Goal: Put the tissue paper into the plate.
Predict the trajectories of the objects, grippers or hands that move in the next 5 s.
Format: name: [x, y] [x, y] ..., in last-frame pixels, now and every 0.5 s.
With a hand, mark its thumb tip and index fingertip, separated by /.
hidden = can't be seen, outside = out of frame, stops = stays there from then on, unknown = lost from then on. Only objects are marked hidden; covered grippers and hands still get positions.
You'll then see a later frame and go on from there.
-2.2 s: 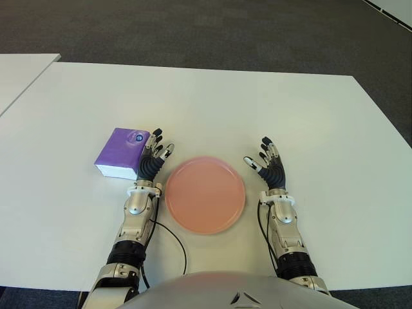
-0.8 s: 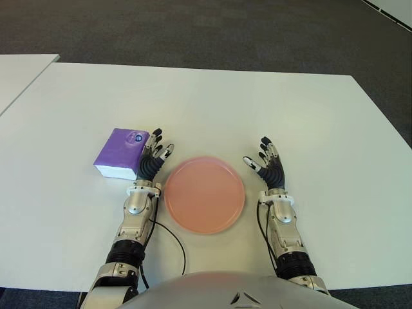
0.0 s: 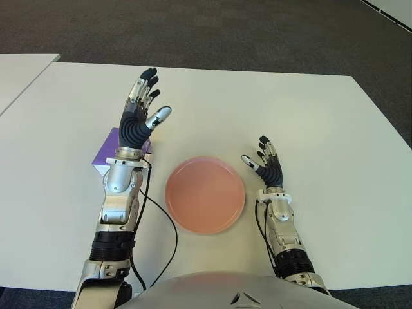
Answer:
left robot hand: [170, 108]/[152, 68] [142, 92]/[136, 32] [118, 85]/[97, 18] [103, 87]/[76, 19] [114, 124]/[120, 71] [115, 147]/[122, 106] [118, 161]/[128, 123] [124, 165]/[136, 129] [129, 167]/[141, 132] [131, 166]/[143, 130] [132, 165]/[144, 130]
right robot hand: [242, 156]/[262, 136] [241, 156]/[261, 136] [240, 155]/[260, 135] [239, 155]/[258, 135] [235, 155]/[253, 135] stops

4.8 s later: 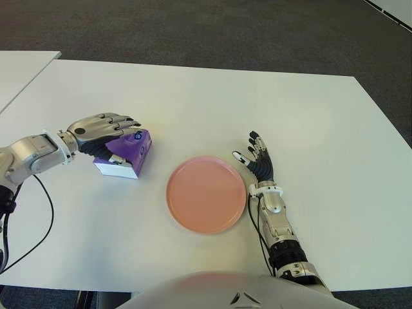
left robot hand: [132, 165]/[144, 130] [133, 164]/[144, 129] [131, 159]/[140, 124] [125, 164]/[135, 128] [119, 169]/[130, 133] [118, 172]/[128, 136] [118, 175]/[128, 139] [121, 175]/[131, 139] [125, 174]/[136, 137] [129, 172]/[140, 135] [130, 172]/[141, 134]

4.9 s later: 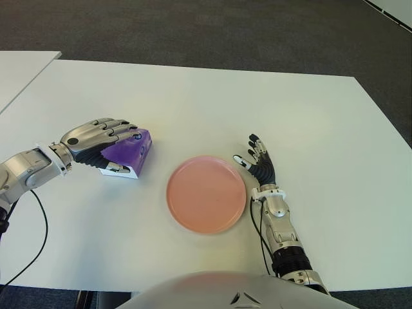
purple tissue pack: [123, 153] [123, 153] [125, 149] [126, 148] [128, 146] [130, 144] [133, 143] [136, 143] [139, 142] [141, 139] [142, 135]
left robot hand: [130, 171]/[141, 133] [129, 173]/[140, 136] [129, 173]/[136, 138] [131, 171]/[138, 137] [133, 170]/[140, 136] [136, 169]/[142, 135] [138, 169]/[144, 135] [140, 169]/[147, 135] [140, 169]/[150, 133] [141, 162]/[150, 131] [140, 158]/[151, 132]

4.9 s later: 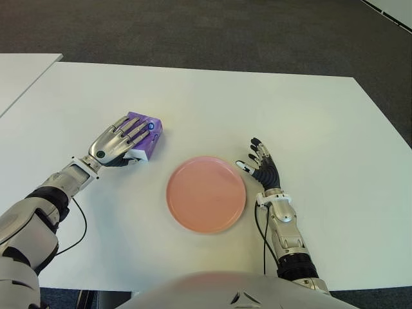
purple tissue pack: [142, 136] [144, 134] [143, 133] [140, 137] [139, 140] [139, 140] [138, 131] [136, 112] [135, 83] [149, 80] [180, 111]
left robot hand: [140, 159]/[151, 131] [138, 155]/[152, 132] [140, 155]/[150, 133] [148, 158]/[150, 134] [154, 159]/[152, 135] [154, 159]/[152, 135] [154, 151]/[150, 126] [153, 134]/[145, 108] [155, 111]/[143, 82] [168, 112]/[157, 81] [190, 142]/[186, 110]

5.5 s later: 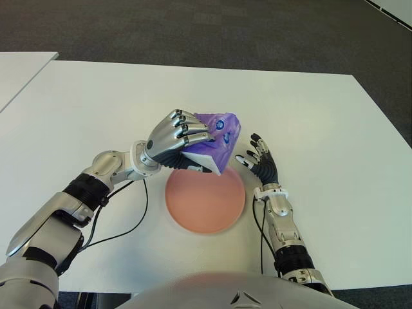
purple tissue pack: [210, 142] [219, 156] [216, 163] [213, 165] [207, 171] [208, 175] stops
left robot hand: [212, 171]/[215, 139] [218, 184]/[225, 153] [215, 188]/[222, 160] [212, 190]/[220, 161] [204, 196]/[217, 169] [198, 205]/[224, 172] [193, 210]/[226, 174] [193, 210]/[226, 173] [178, 183]/[204, 145] [134, 116]/[143, 81] [110, 66]/[97, 37]

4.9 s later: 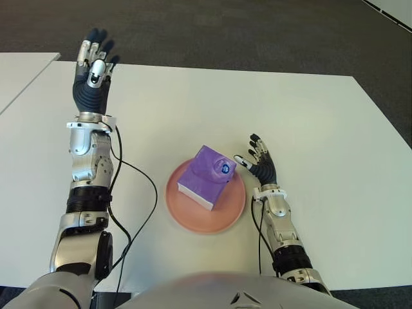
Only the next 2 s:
left robot hand: [99, 62]/[95, 29] [138, 91]/[118, 69] [162, 125]/[145, 106] [166, 134]/[152, 119] [168, 134]/[154, 119]

